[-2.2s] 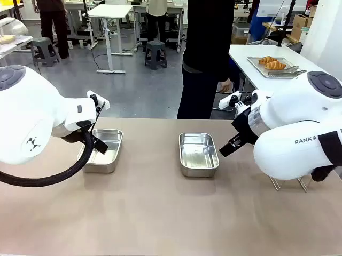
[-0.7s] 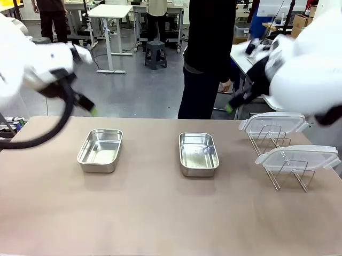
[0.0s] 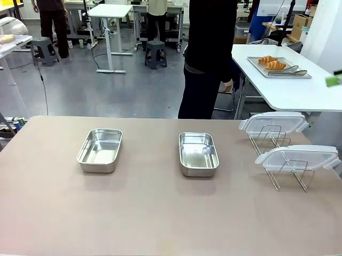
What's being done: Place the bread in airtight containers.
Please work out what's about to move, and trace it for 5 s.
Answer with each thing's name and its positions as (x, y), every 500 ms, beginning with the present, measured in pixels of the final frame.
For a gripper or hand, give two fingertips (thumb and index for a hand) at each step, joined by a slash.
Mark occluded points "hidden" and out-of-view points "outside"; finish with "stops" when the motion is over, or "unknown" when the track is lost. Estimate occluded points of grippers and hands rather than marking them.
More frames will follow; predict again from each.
metal baking tray: (278, 68) (278, 68) (278, 68) (278, 68) (278, 68) (276, 65) (266, 60) (245, 60) (213, 64) (182, 67) (163, 74)
golden croissant: (275, 66) (275, 66) (275, 66) (275, 66) (275, 66) (274, 63) (264, 57) (242, 55) (209, 60) (179, 64) (162, 69)
golden croissant: (268, 60) (268, 60) (268, 60) (268, 60) (268, 60) (267, 58) (259, 52) (246, 53) (224, 60) (200, 64) (186, 71)
metal tongs: (288, 72) (288, 72) (288, 72) (288, 72) (288, 72) (287, 70) (274, 64) (241, 62) (194, 64) (155, 65) (132, 69)
hand on the left: (231, 89)/(225, 93) (226, 90)/(220, 93) (222, 89)/(216, 93) (229, 83)/(223, 87) (261, 71)/(257, 76) (284, 73)/(281, 78) (267, 67)/(264, 72) (226, 62)/(224, 66) (178, 60)/(177, 66) (143, 60)/(141, 66) (125, 63)/(121, 68)
hand on the right: outside outside outside outside outside outside outside (245, 48)/(250, 50) (230, 54)/(236, 58) (211, 58)/(217, 64) (200, 63)/(207, 71)
robot's right gripper: (334, 78)/(326, 83) outside outside stops

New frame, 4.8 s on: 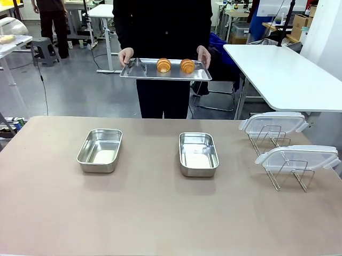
metal baking tray: (166, 69) (160, 80) (156, 86) (157, 87) (159, 86) (161, 85) (160, 80) (156, 77) (158, 77) (161, 77) (162, 77)
golden croissant: (164, 66) (159, 74) (154, 81) (154, 82) (158, 82) (160, 80) (158, 76) (155, 73) (156, 72) (159, 73) (160, 72)
golden croissant: (187, 66) (185, 76) (180, 82) (181, 82) (184, 82) (187, 81) (184, 77) (181, 73) (183, 73) (185, 73) (186, 73)
metal tongs: (136, 66) (127, 75) (122, 82) (122, 84) (125, 82) (128, 80) (125, 77) (121, 73) (123, 73) (126, 73) (127, 73)
hand on the left: (127, 61)/(124, 66) (122, 68)/(117, 72) (115, 75)/(111, 80) (112, 77)/(108, 83) (117, 76)/(113, 82) (121, 74)/(117, 78) (119, 71)/(114, 75) (116, 69)/(110, 73) (118, 70)/(112, 74) (120, 70)/(114, 74) (121, 69)/(115, 74)
hand on the right: (200, 59)/(207, 67) (199, 68)/(207, 77) (194, 70)/(203, 81) (194, 71)/(204, 82) (198, 73)/(207, 82) (201, 74)/(209, 83) (203, 75)/(208, 80) (201, 73)/(206, 79) (203, 73)/(207, 78) (205, 73)/(209, 78) (206, 73)/(210, 78)
robot's left gripper: outside outside outside outside outside (27, 81)/(16, 80) (43, 89)/(20, 93) (45, 90)/(22, 94) (84, 111)/(60, 113) (88, 129)/(64, 131) (94, 146)/(71, 148)
robot's right gripper: outside outside outside outside outside (278, 79)/(266, 79) (256, 98)/(234, 96) (255, 99)/(233, 97) (230, 122)/(205, 122) (229, 135)/(204, 134) (228, 152)/(205, 152)

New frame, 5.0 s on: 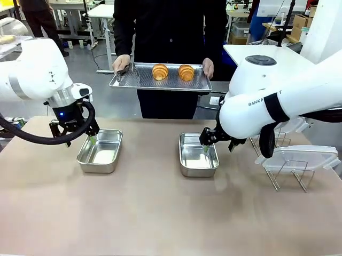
stainless steel container: (100, 151) (100, 151) (99, 151) (97, 151) (96, 144) (96, 134) (97, 124) stops
stainless steel container: (198, 155) (198, 155) (198, 155) (202, 155) (206, 149) (210, 138) (215, 128) stops
metal baking tray: (162, 77) (162, 77) (163, 76) (163, 76) (163, 76) (162, 76) (161, 76) (160, 78) (158, 81) (157, 84) (161, 83)
golden croissant: (160, 72) (161, 71) (161, 71) (162, 71) (161, 71) (160, 71) (159, 70) (157, 73) (143, 76) (125, 78) (106, 111)
golden croissant: (186, 73) (187, 73) (187, 73) (187, 73) (187, 72) (186, 72) (185, 71) (184, 74) stops
metal tongs: (127, 73) (128, 73) (129, 72) (129, 72) (128, 72) (127, 71) (126, 71) (133, 60) (129, 60) (122, 65) (107, 93)
hand on the left: (121, 69)/(115, 74) (122, 68)/(116, 73) (122, 68)/(116, 73) (123, 68)/(117, 73) (126, 67)/(117, 72) (131, 65)/(118, 71) (136, 62)/(118, 69) (139, 55)/(125, 60) (134, 54)/(121, 59) (127, 55)/(113, 61) (115, 79)/(100, 81)
hand on the right: (206, 73)/(210, 78) (206, 73)/(211, 78) (206, 73)/(211, 78) (207, 73)/(211, 78) (206, 73)/(211, 78) (205, 73)/(210, 78) (204, 73)/(209, 77) (202, 76)/(207, 80) stops
robot's left gripper: (94, 146)/(71, 148) (91, 152)/(75, 152) (83, 152)/(81, 152) (83, 153)/(81, 153) (83, 149)/(82, 149) (81, 126)/(80, 126) stops
robot's right gripper: (228, 152)/(205, 152) (221, 158)/(206, 158) (221, 157)/(209, 156) (216, 159)/(215, 158) (218, 156)/(217, 156) (229, 129)/(228, 129) (232, 126)/(231, 126) stops

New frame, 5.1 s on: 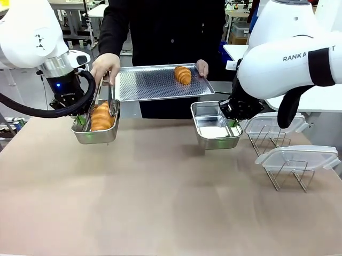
stainless steel container: (97, 122) (97, 122) (96, 123) (94, 135) (94, 153) (98, 155) stops
metal baking tray: (161, 83) (161, 83) (149, 81) (141, 78) (143, 75) (149, 73) (153, 73) (156, 75) (159, 76) (164, 75) (167, 76)
golden croissant: (102, 118) (104, 121) (104, 122) (102, 134) (102, 153) (105, 156) stops
golden croissant: (183, 75) (182, 76) (171, 75) (164, 73) (167, 71) (173, 68) (177, 68) (180, 70) (190, 82) (206, 102) (208, 123)
metal tongs: (104, 100) (104, 91) (105, 82) (106, 76) (109, 73) (124, 65) (145, 60) (164, 61) (180, 69) (194, 81) (190, 78)
hand on the left: (113, 84)/(97, 85) (116, 75)/(99, 78) (115, 74)/(100, 75) (114, 72)/(99, 72) (116, 68)/(102, 69) (128, 61)/(116, 66) (144, 56)/(135, 64) (158, 53)/(151, 61) (172, 54)/(166, 65) (186, 60)/(178, 75) (180, 60)/(173, 74)
hand on the right: (201, 74)/(206, 77) (200, 75)/(205, 77) (189, 74)/(193, 77) (182, 73)/(186, 77) (185, 71)/(189, 74) (192, 68)/(196, 72) (196, 68)/(201, 72) (198, 70)/(203, 73) (200, 69)/(205, 72) (204, 67)/(208, 69) (205, 67)/(210, 69)
robot's left gripper: (83, 124)/(82, 125) (83, 124)/(82, 125) (83, 124)/(82, 125) (80, 135)/(79, 135) (82, 158)/(81, 158) (94, 155)/(75, 156) (89, 131)/(65, 130) (61, 96)/(45, 90) outside (2, 105)/(5, 94) outside

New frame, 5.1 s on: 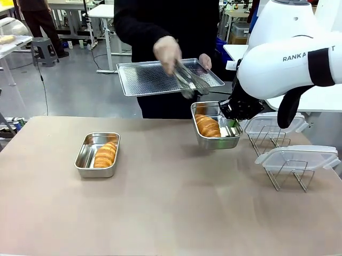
stainless steel container: (216, 125) (211, 131) (206, 136) (202, 144) (201, 150) stops
metal baking tray: (168, 77) (157, 76) (146, 76) (156, 71) (192, 60) (229, 50) (255, 51) (274, 60) (278, 67) (281, 70) (281, 70)
golden croissant: (208, 127) (203, 132) (199, 138) (195, 146) (194, 152) stops
metal tongs: (189, 78) (154, 77) (120, 77) (122, 71) (170, 60) (211, 54) hidden (287, 64) (290, 73) (292, 76) (292, 75)
hand on the left: (179, 60)/(172, 74) (152, 65)/(141, 73) (124, 69)/(109, 73) (120, 64)/(111, 70) (156, 56)/(156, 64) (212, 53)/(212, 59) (253, 55)/(250, 62) (284, 67)/(280, 73) (292, 76)/(288, 82) (291, 79)/(287, 84) (251, 78)/(246, 83)
hand on the right: (206, 67)/(210, 69) (196, 68)/(200, 70) (186, 69)/(190, 71) (191, 62)/(196, 64) (209, 49)/(214, 50) (223, 38)/(228, 39) (229, 35)/(234, 35) outside outside outside outside
robot's right gripper: (232, 127)/(230, 127) (232, 127)/(230, 127) (228, 133)/(226, 133) (215, 148)/(214, 147) (215, 154)/(214, 154) (223, 152)/(207, 151) (223, 115)/(202, 112) (251, 77)/(233, 76) (287, 91)/(286, 101) (281, 105)/(285, 120) (281, 103)/(283, 118)

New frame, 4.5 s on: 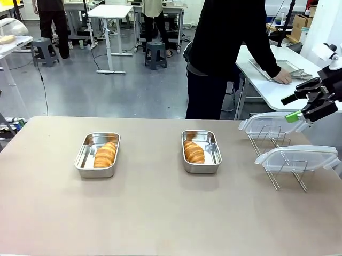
clear plastic lid: (298, 158) (298, 158) (298, 158) (298, 158) (298, 158) (298, 158) (298, 158) (298, 158) (298, 158) (306, 138) (288, 107)
wire rack: (281, 158) (281, 158) (281, 158) (281, 158) (281, 158) (281, 158) (281, 158) (281, 158) (281, 158) (278, 154) (277, 153)
hand on the left: (291, 79)/(287, 84) (251, 78)/(246, 83) (234, 81)/(228, 86) (233, 84)/(227, 89) (232, 87)/(227, 92) (219, 98)/(214, 102) (194, 87)/(191, 92) (166, 82)/(164, 87) (138, 79)/(136, 84) (135, 86)/(134, 91) (132, 97)/(132, 102)
hand on the right: outside outside outside outside outside (228, 75)/(227, 79) (227, 79)/(229, 83) (215, 80)/(216, 84) (199, 80)/(200, 83) (194, 90)/(195, 94) (189, 100)/(189, 104)
robot's right gripper: (281, 105)/(285, 120) (281, 103)/(283, 118) (279, 104)/(282, 119) (280, 105)/(283, 120) (299, 115)/(310, 136) (313, 132)/(328, 155) (311, 147)/(321, 162) (309, 148)/(316, 160) (313, 153)/(315, 157) (321, 140)/(323, 143) outside

